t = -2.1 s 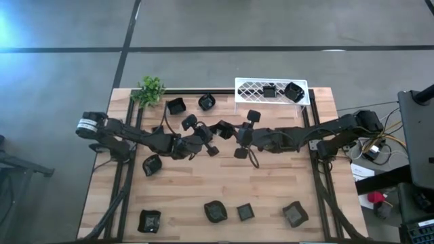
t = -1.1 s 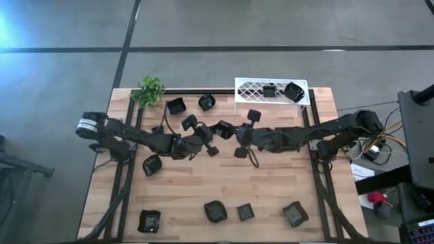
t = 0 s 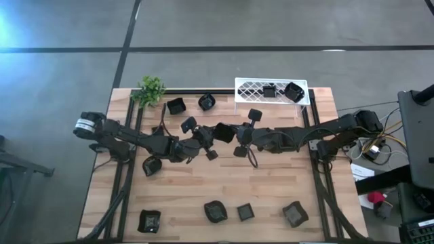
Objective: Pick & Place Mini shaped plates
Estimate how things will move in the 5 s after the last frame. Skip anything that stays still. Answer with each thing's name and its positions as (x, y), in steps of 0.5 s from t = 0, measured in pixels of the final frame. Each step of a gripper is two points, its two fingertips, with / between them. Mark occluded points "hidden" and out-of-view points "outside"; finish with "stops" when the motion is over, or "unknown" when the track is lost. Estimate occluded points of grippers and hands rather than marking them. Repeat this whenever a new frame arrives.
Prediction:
black wavy square dish: (224, 132) (229, 122) (240, 99) (245, 87) stops
robot's left gripper: (215, 127)/(218, 131) (211, 129)/(214, 134) (209, 129)/(211, 133) (208, 129)/(211, 134) (208, 129)/(211, 134) (208, 129)/(211, 134) (208, 129)/(211, 134) (208, 129)/(211, 134) (208, 129)/(210, 134) (209, 133)/(211, 138) (208, 142)/(210, 147)
robot's right gripper: (231, 125)/(231, 125) (236, 118)/(236, 118) (252, 93)/(252, 93) (255, 86)/(255, 86) (255, 87)/(255, 87) (255, 90)/(255, 90) (254, 90)/(255, 90) (253, 89)/(257, 89) (256, 95)/(259, 94) (259, 135)/(259, 135) (272, 176)/(272, 176)

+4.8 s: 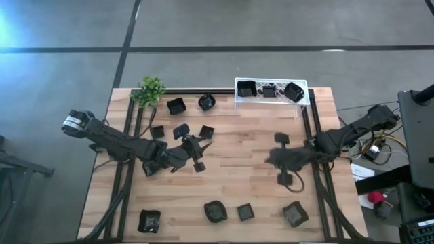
black wavy square dish: (295, 214) (295, 214) (295, 214) (295, 214) (295, 214) (295, 214) (295, 214) (295, 214) (294, 214) (292, 213) (283, 208)
robot's left gripper: (208, 138)/(211, 143) (208, 147)/(210, 152) (210, 158)/(210, 163) stops
robot's right gripper: (266, 163)/(266, 163) (284, 189)/(284, 189) (294, 197)/(294, 197) (292, 195)/(292, 195) (291, 195)/(291, 195) (290, 197)/(290, 196) (291, 200)/(291, 200) (292, 204)/(291, 200) (291, 206)/(290, 203) (291, 207)/(291, 207) (284, 201)/(284, 201)

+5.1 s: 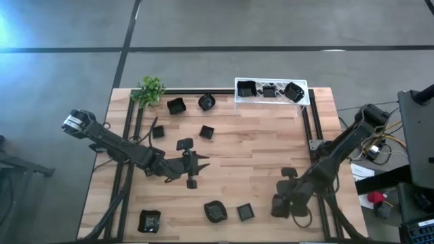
black wavy square dish: (281, 206) (267, 162) (254, 123) (251, 104) (248, 84) (248, 84) (248, 85) (248, 85) (248, 85) (247, 84) (245, 87)
robot's right gripper: (281, 198)/(281, 198) (265, 164)/(265, 164) (260, 117)/(260, 117) (253, 89)/(253, 89) stops

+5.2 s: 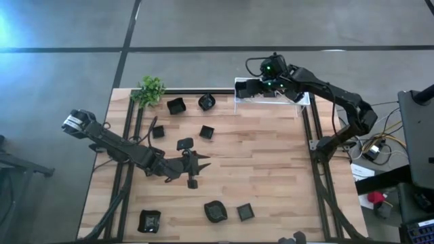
black rounded dish: (216, 211) (216, 211) (216, 211) (216, 211) (216, 211) (216, 211) (216, 211) (216, 211) (215, 211) (215, 208) (222, 193)
robot's left gripper: (210, 157)/(211, 163) (210, 157)/(211, 163) (205, 161)/(206, 167) (210, 185)/(208, 189) (214, 196)/(213, 201) (214, 198)/(213, 202) (213, 199)/(212, 204) (212, 199)/(212, 204) (212, 200)/(212, 204) (211, 205)/(211, 205) (219, 194)/(219, 194)
robot's right gripper: (252, 88)/(254, 88) (256, 82)/(257, 82) (259, 98)/(259, 98) (255, 118)/(255, 118) (255, 123)/(255, 123) stops

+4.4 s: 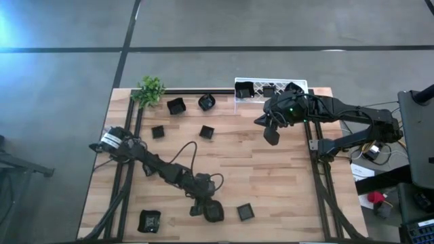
black rounded dish: (214, 211) (220, 196) (224, 171) (225, 143) (226, 136) (227, 131) (227, 131) (228, 132) stops
robot's left gripper: (211, 203)/(211, 205) (217, 200)/(217, 200) (220, 158)/(220, 158) (219, 137)/(219, 137) (219, 130)/(219, 130) (221, 127)/(221, 127) (221, 127)/(221, 127) (222, 129)/(222, 129) stops
robot's right gripper: (255, 123)/(255, 123) (255, 122)/(255, 122) (254, 124)/(254, 124) (250, 131)/(250, 131) (242, 133)/(241, 129) (236, 133)/(235, 130) (236, 130)/(235, 127) stops

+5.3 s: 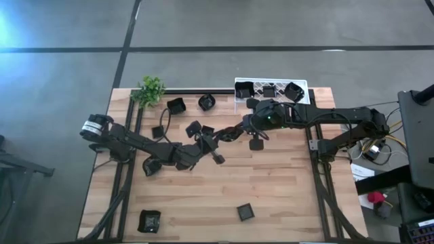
black rounded dish: (230, 134) (233, 133) (248, 121) (274, 94) (289, 86) (294, 89) stops
robot's left gripper: (223, 131)/(224, 131) (222, 131)/(225, 135) (216, 132)/(220, 136) (216, 134)/(219, 138) (216, 134)/(219, 138) (216, 134)/(219, 139) (216, 134)/(219, 139) (216, 134)/(219, 139) (210, 140)/(213, 145) (187, 154)/(189, 158) (167, 162)/(170, 165)
robot's right gripper: (236, 128)/(236, 128) (237, 128)/(237, 128) (253, 111)/(253, 111) (283, 90)/(283, 90) (300, 84)/(300, 84) (306, 93)/(306, 93) (305, 93)/(305, 93) (303, 90)/(307, 91) (293, 96)/(294, 96) (282, 111)/(282, 111) (272, 118)/(272, 118)

